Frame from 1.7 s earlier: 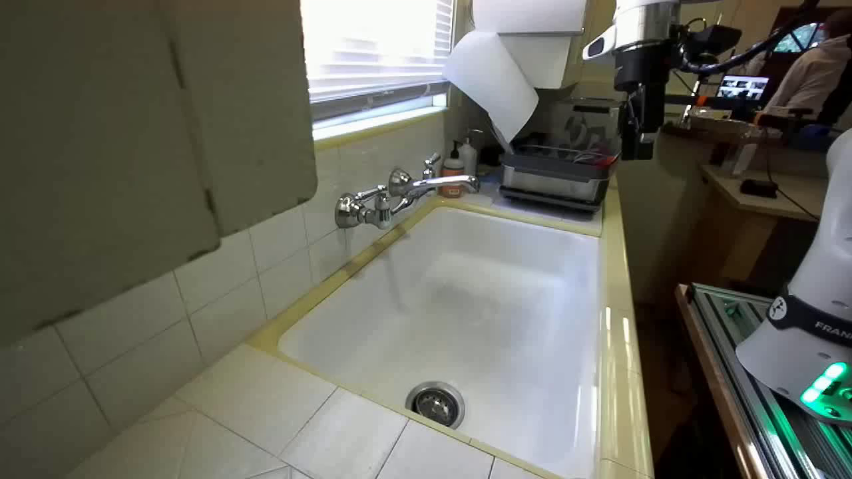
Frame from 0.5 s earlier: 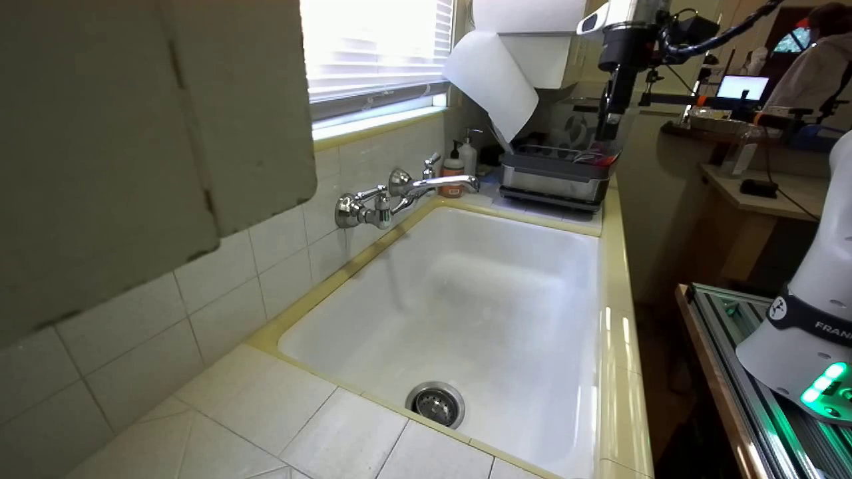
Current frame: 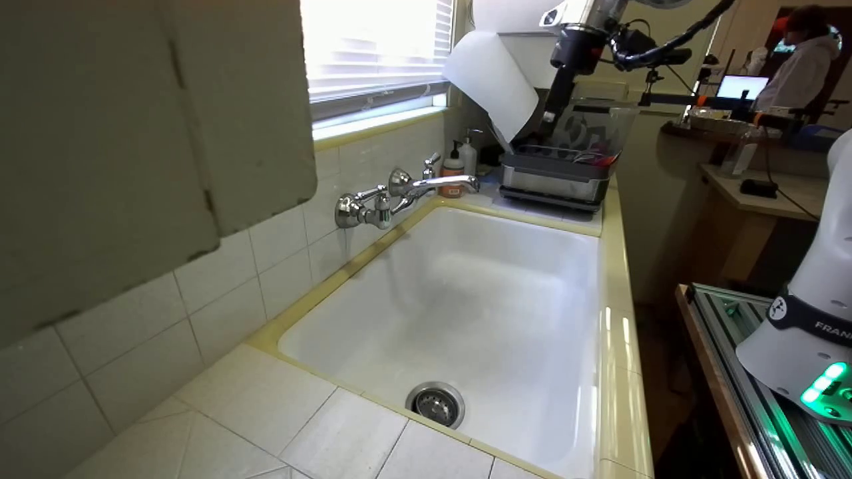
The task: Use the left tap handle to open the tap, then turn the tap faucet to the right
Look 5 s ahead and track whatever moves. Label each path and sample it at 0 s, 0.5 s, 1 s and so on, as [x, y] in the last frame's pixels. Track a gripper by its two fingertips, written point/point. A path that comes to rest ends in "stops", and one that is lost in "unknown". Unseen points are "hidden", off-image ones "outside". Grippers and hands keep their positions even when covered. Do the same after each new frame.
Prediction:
gripper: [546, 136]/[543, 137] [515, 154]/[509, 157] [510, 149]/[501, 151] [476, 149]/[457, 147] [440, 161]/[414, 156] [412, 181]/[379, 177] [390, 195]/[352, 191] [388, 201]/[351, 196] [379, 204]/[354, 201] [379, 204]/[360, 202] [386, 204]/[371, 204]

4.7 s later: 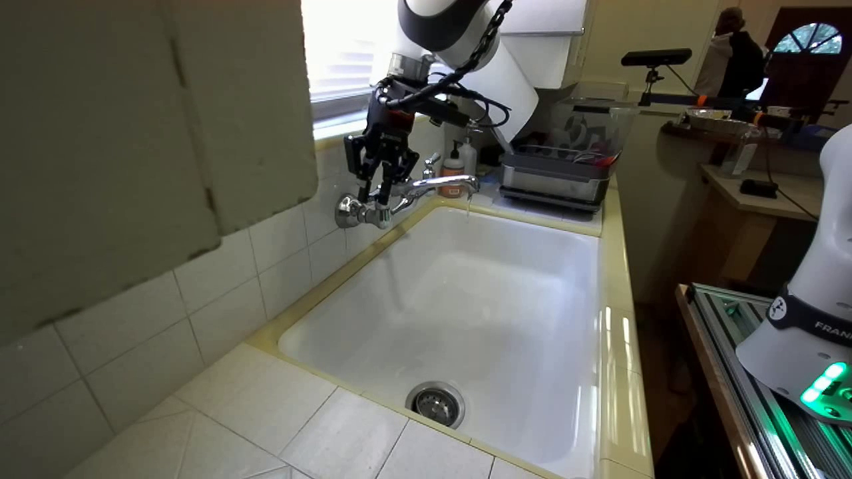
gripper: [382, 204]/[365, 203] [390, 204]/[377, 204] [395, 203]/[385, 204] [404, 200]/[383, 203] [408, 192]/[377, 199] [412, 179]/[384, 185] [432, 146]/[406, 146] [467, 150]/[444, 150] [481, 163]/[462, 166] [480, 178]/[464, 185] [481, 182]/[467, 190]

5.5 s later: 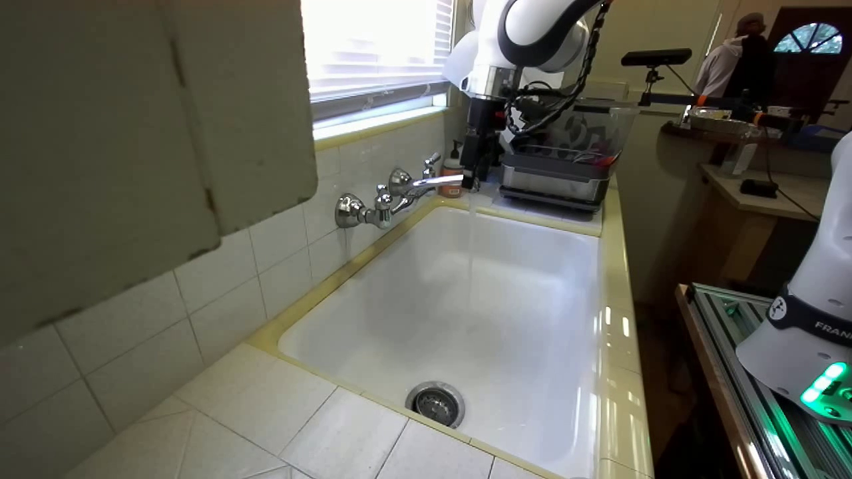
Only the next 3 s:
gripper: [480, 181]/[468, 189] [483, 179]/[470, 187] [487, 175]/[475, 182] [491, 170]/[482, 177] [498, 161]/[489, 169] [492, 145]/[485, 152] [497, 132]/[490, 137]

